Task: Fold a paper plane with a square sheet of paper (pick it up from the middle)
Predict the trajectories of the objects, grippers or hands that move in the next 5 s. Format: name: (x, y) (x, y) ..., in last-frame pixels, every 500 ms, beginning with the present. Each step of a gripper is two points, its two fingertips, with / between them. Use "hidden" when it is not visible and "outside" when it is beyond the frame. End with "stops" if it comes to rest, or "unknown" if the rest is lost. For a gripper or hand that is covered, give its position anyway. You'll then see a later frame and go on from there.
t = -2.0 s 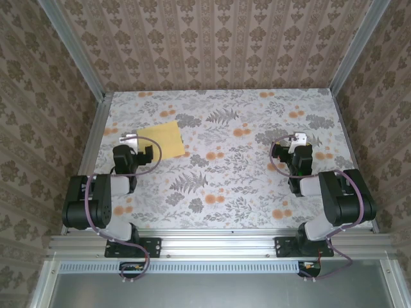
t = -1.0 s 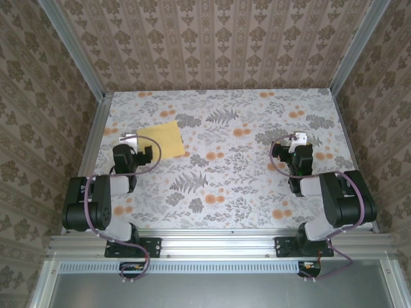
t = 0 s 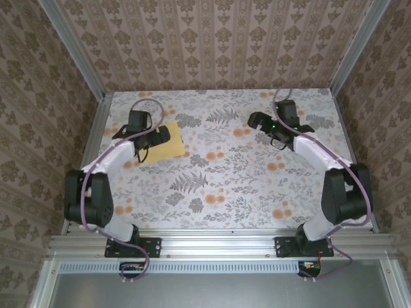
yellow paper sheet: (160, 142) (161, 142) (172, 146) (191, 153) (209, 159) (213, 160) (214, 161) (217, 161) stops
robot's left gripper: (144, 142)/(164, 135) (158, 147)/(176, 142) (175, 154)/(193, 152) (214, 170)/(232, 168) (189, 156)/(202, 148) (189, 172)/(198, 166) (196, 178)/(203, 175) (201, 178)/(209, 173) (172, 171)/(180, 163) (165, 176)/(177, 163) (161, 178)/(177, 163)
robot's right gripper: (252, 120)/(270, 129) (231, 130)/(250, 137) (238, 131)/(258, 139) (258, 133)/(279, 142) (221, 148)/(242, 152) (215, 154)/(231, 158) (216, 153)/(231, 155) (218, 148)/(235, 150) (210, 156)/(232, 155) (210, 161)/(231, 160) (212, 162)/(230, 161)

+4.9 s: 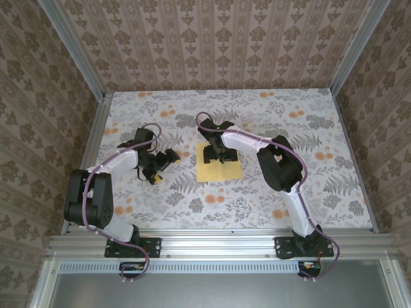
yellow paper sheet: (218, 161) (212, 155) (206, 149) (208, 154) (211, 159) (212, 162) (214, 162) (216, 162) (218, 163) stops
robot's left gripper: (162, 178)/(177, 163) (160, 179)/(176, 164) (169, 166)/(183, 152) (190, 163)/(198, 157) (205, 165)/(208, 163) (204, 168)/(207, 167) (206, 168)/(208, 167) (207, 165)/(211, 164) (204, 162)/(209, 159) stops
robot's right gripper: (212, 162)/(230, 161) (217, 160)/(227, 160) (206, 148)/(211, 150) (211, 157)/(215, 160) (213, 159)/(218, 162) (218, 159)/(228, 163) (217, 158)/(229, 160) (222, 162)/(231, 163) (226, 163)/(233, 164) stops

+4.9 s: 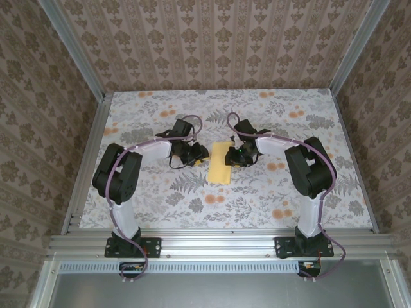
robot's left gripper: (202, 161)/(207, 158) (203, 160)/(208, 157) (206, 160)/(211, 157) (206, 160)/(210, 157) (207, 158)/(211, 156) (208, 157)/(212, 155) (208, 158)/(213, 155) (211, 159)/(215, 157) (213, 161)/(217, 159) stops

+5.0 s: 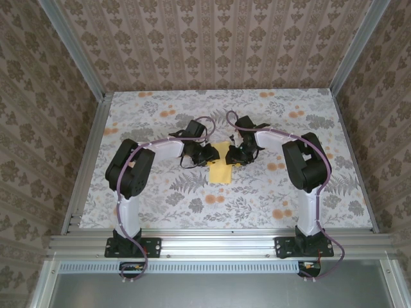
robot's right gripper: (229, 165)/(233, 165) (229, 165)/(233, 165) (228, 164)/(233, 165) (234, 153)/(240, 154) (225, 160)/(227, 160) (230, 156)/(232, 157) (223, 150)/(225, 151) (225, 150)/(228, 151) (229, 141)/(231, 142) (226, 142)/(229, 143) (235, 139)/(237, 140)

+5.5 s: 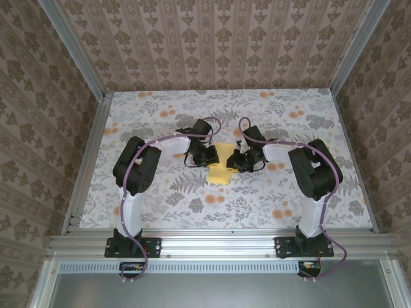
robot's left gripper: (214, 166)/(216, 165) (214, 166)/(216, 165) (214, 166)/(216, 165) (214, 166)/(216, 165) (214, 166)/(216, 165) (215, 165)/(220, 163) (220, 170)/(224, 169) (227, 176)/(229, 175) (227, 177)/(227, 176) stops
robot's right gripper: (227, 167)/(229, 169) (225, 169)/(228, 170) (226, 178)/(228, 179) (227, 181)/(230, 182) (224, 159)/(226, 160) (227, 158)/(228, 159) (230, 158)/(232, 159) (230, 157)/(232, 159) (231, 162)/(233, 163) (230, 167)/(230, 167) (231, 160)/(232, 160)

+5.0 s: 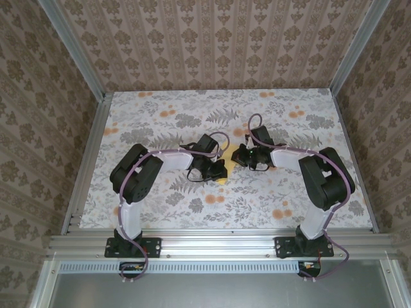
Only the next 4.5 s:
robot's left gripper: (225, 179)/(225, 179) (225, 179)/(225, 179) (225, 180)/(225, 180) (223, 181)/(223, 181) (223, 182)/(223, 182) (223, 182)/(223, 182) (222, 184)/(222, 184) (219, 188)/(219, 188) (208, 183)/(211, 182) (187, 169)/(198, 163)
robot's right gripper: (231, 160)/(232, 160) (229, 170)/(229, 170) (230, 168)/(230, 168) (236, 158)/(236, 158) (247, 147)/(247, 147) (237, 160)/(237, 160) (236, 162)/(236, 162) (236, 162)/(236, 162) (233, 148)/(235, 149) (230, 150)/(241, 153)

